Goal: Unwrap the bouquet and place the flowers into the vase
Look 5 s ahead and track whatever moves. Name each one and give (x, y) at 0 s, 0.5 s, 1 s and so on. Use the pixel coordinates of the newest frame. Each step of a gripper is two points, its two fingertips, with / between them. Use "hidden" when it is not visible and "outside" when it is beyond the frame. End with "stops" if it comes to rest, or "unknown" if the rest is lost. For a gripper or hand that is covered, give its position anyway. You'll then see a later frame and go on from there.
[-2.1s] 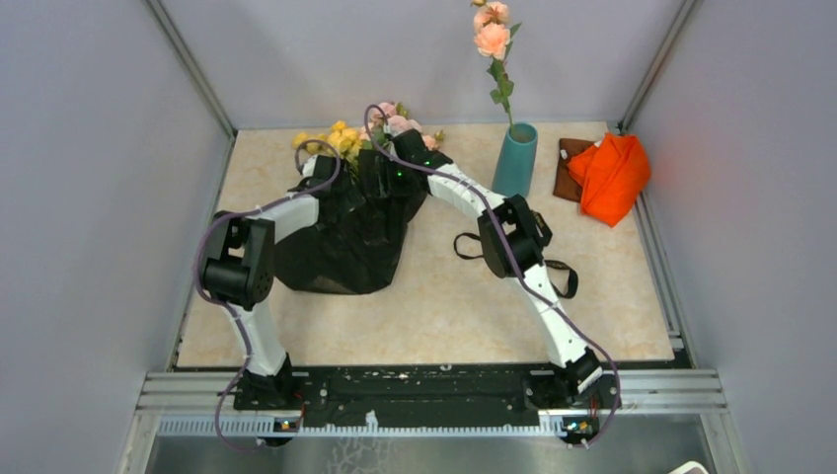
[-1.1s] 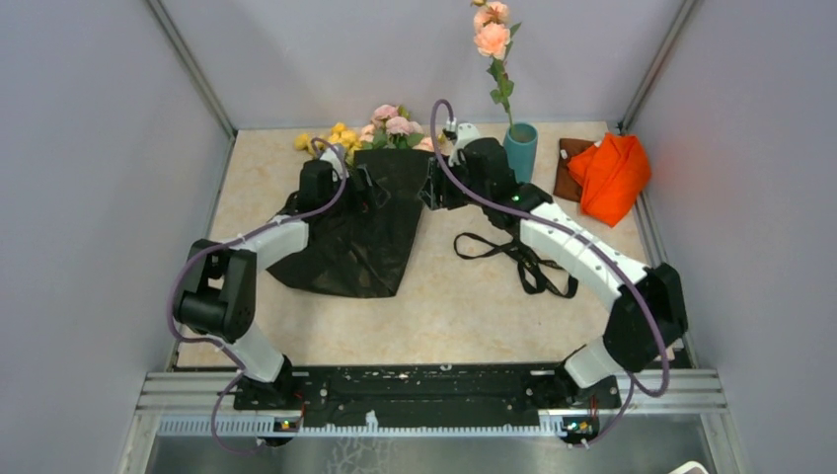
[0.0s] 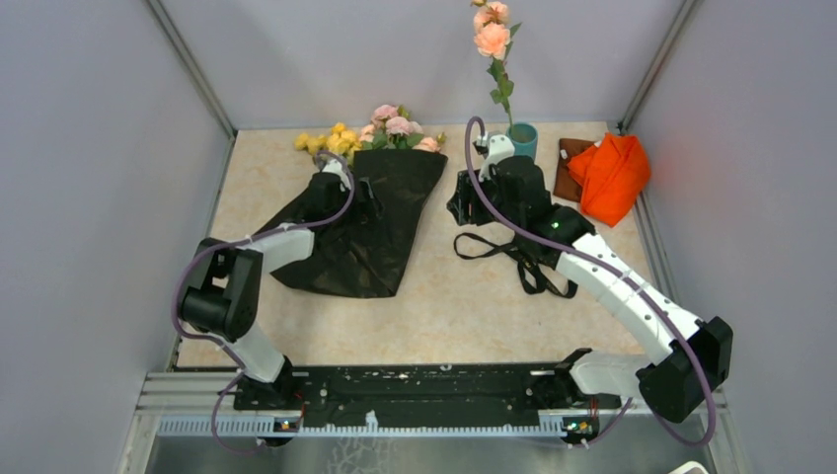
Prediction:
black wrapping paper: (361, 229) (356, 229) (364, 233) (378, 235) (383, 236) stops
black ribbon: (521, 264) (521, 264) (521, 264) (521, 264) (521, 264) (521, 264) (521, 264) (527, 263) (534, 261) (539, 260) (541, 259)
left gripper: (368, 224)/(383, 211) (409, 238)/(429, 226) (442, 259)/(461, 247) (458, 282)/(477, 271) (448, 286)/(468, 273) (424, 275)/(447, 260) (374, 245)/(390, 228) (354, 247)/(368, 229) (348, 250)/(359, 231) (347, 250)/(358, 231) (350, 240)/(362, 223)
right gripper: (460, 224)/(446, 207) (468, 224)/(453, 204) (472, 223)/(459, 201) (469, 221)/(456, 201) (459, 225)/(448, 207) (450, 229)/(440, 212) (429, 236)/(419, 221) (407, 246)/(398, 230) (401, 256)/(391, 240) (408, 266)/(397, 251) (423, 277)/(412, 260)

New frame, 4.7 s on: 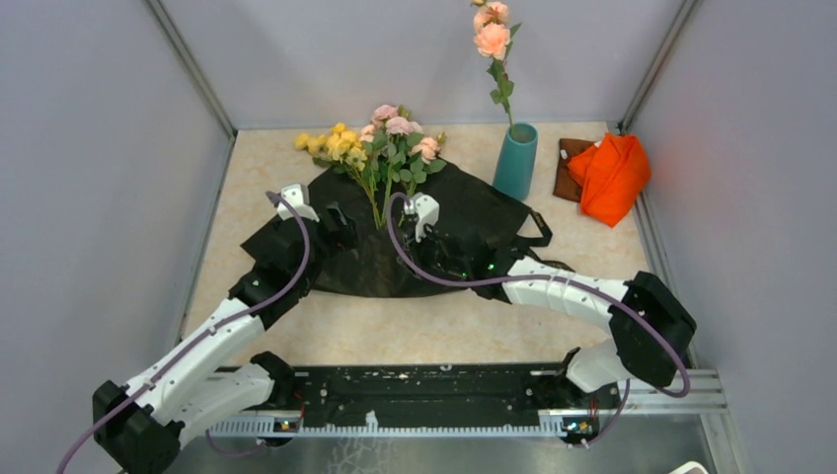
left gripper: (347, 250)/(357, 230) (364, 237)/(376, 223) (385, 238)/(398, 226) (386, 243)/(398, 232) (388, 245)/(399, 235) (389, 245)/(401, 236) (391, 252)/(405, 244) (392, 270)/(410, 263) (384, 283)/(404, 273) (366, 286)/(383, 275) (356, 282)/(372, 269)
right gripper: (411, 271)/(399, 255) (432, 276)/(420, 259) (446, 275)/(434, 258) (452, 278)/(441, 261) (458, 281)/(446, 264) (461, 282)/(449, 264) (459, 282)/(447, 264) (449, 265)/(437, 247) (427, 257)/(414, 239) (397, 282)/(385, 266) (393, 261)/(382, 245)

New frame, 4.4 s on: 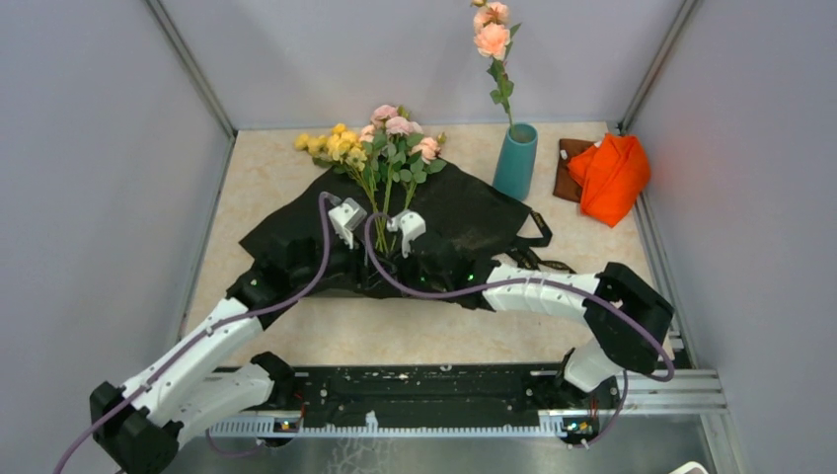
black wrapping paper: (387, 237) (387, 242) (386, 247) (386, 250) (386, 250) (386, 250) (386, 250) (386, 250) (386, 251) (388, 254) (392, 258)
yellow flower stem: (344, 166) (344, 166) (344, 166) (344, 166) (344, 166) (344, 166) (344, 166) (344, 167) (344, 172) (346, 178) (353, 185)
left gripper: (368, 287)/(385, 276) (358, 282)/(374, 270) (348, 278)/(363, 263) (344, 276)/(359, 262) (348, 280)/(362, 266) (345, 282)/(359, 267) (345, 284)/(358, 269) (345, 285)/(358, 271) stops
right gripper: (398, 285)/(386, 268) (394, 264)/(382, 248) (390, 243)/(379, 227) (373, 228)/(363, 213) (352, 215)/(342, 201) (360, 198)/(349, 185) (366, 196)/(354, 185) (366, 197)/(358, 190) (369, 200)/(363, 194) (374, 203)/(369, 198) (382, 211)/(377, 206)

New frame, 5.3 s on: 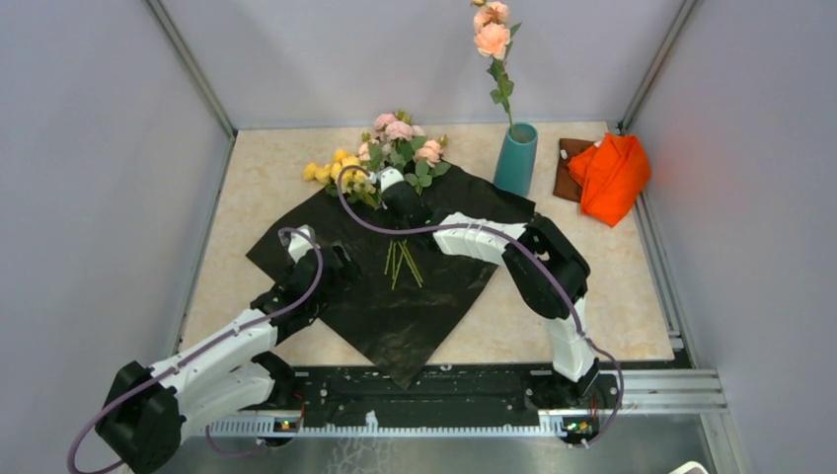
yellow flower stem: (357, 192) (359, 198) (363, 203) (372, 185) (376, 175) (381, 164) (387, 159) (396, 165) (406, 170) (396, 160) (434, 109)
left gripper: (348, 285)/(361, 271) (351, 285)/(364, 270) (359, 279)/(374, 262) (369, 264)/(384, 238) (376, 257)/(391, 231) (383, 250)/(397, 224) (389, 246)/(404, 223) (393, 249)/(410, 230) (398, 257)/(413, 239) (392, 267)/(409, 245) (382, 296)/(407, 272)
right gripper: (386, 220)/(381, 215) (389, 230)/(384, 225) (400, 241)/(395, 234) (416, 243)/(412, 235) (416, 245)/(412, 237) (416, 247)/(412, 239) (419, 247)/(414, 238) (426, 241)/(418, 230) (418, 239)/(412, 227) (422, 229)/(417, 221) (456, 187)/(451, 180)

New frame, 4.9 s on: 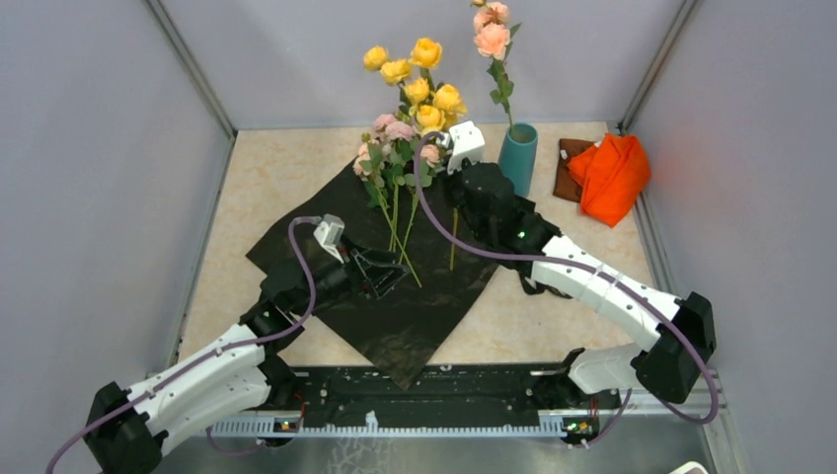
yellow flower stem: (425, 115) (489, 71) (534, 45) (550, 38) (539, 53) (522, 70) stops
left gripper: (382, 296)/(407, 271) (384, 300)/(408, 276) (382, 302)/(404, 278) (382, 303)/(403, 280) (382, 305)/(403, 282) (382, 305)/(402, 283) (379, 264)/(393, 249) (387, 224)/(399, 210) (390, 225)/(401, 212) (380, 225)/(393, 212) (362, 227)/(375, 214)
right gripper: (451, 195)/(446, 189) (488, 135)/(482, 128) (520, 97)/(513, 91) (536, 85)/(530, 79) (534, 94)/(523, 88) (526, 107)/(508, 101) (521, 164)/(505, 137) (499, 189)/(486, 151) (455, 192)/(441, 162) (419, 192)/(406, 170) (404, 205)/(391, 187)

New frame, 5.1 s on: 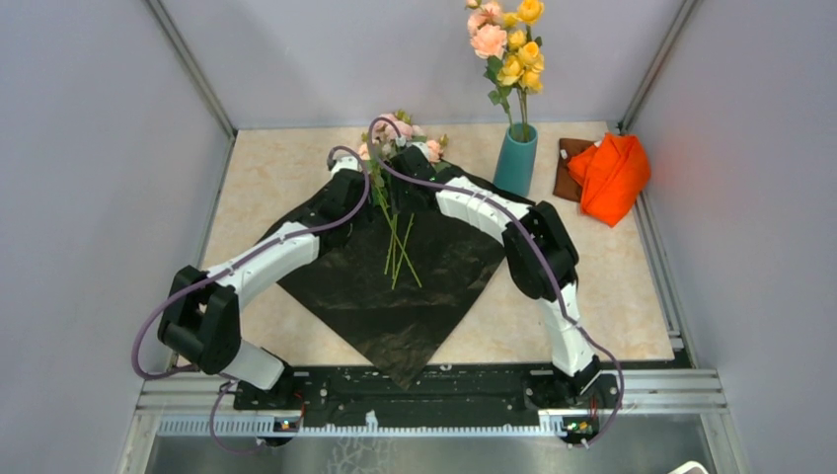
peach rose stem with bud: (420, 183) (420, 183) (417, 182) (413, 174) (416, 156) (412, 163) (410, 147) (418, 167) (413, 170) (421, 168) (429, 172)
left gripper: (358, 228)/(371, 215) (352, 232)/(366, 219) (349, 236)/(364, 222) (355, 236)/(370, 220) (372, 232)/(390, 211) (391, 231)/(416, 204) (391, 236)/(419, 210) (396, 226)/(424, 200) (400, 222)/(427, 197) (402, 227)/(427, 204) (405, 233)/(428, 213)
right gripper: (402, 208)/(388, 191) (407, 216)/(393, 203) (409, 220)/(398, 209) (413, 216)/(406, 209) (428, 207)/(422, 200) (434, 213)/(427, 207) (441, 212)/(435, 206) (445, 227)/(438, 221) (438, 235)/(431, 228) (434, 239)/(427, 232) (433, 241)/(425, 233)

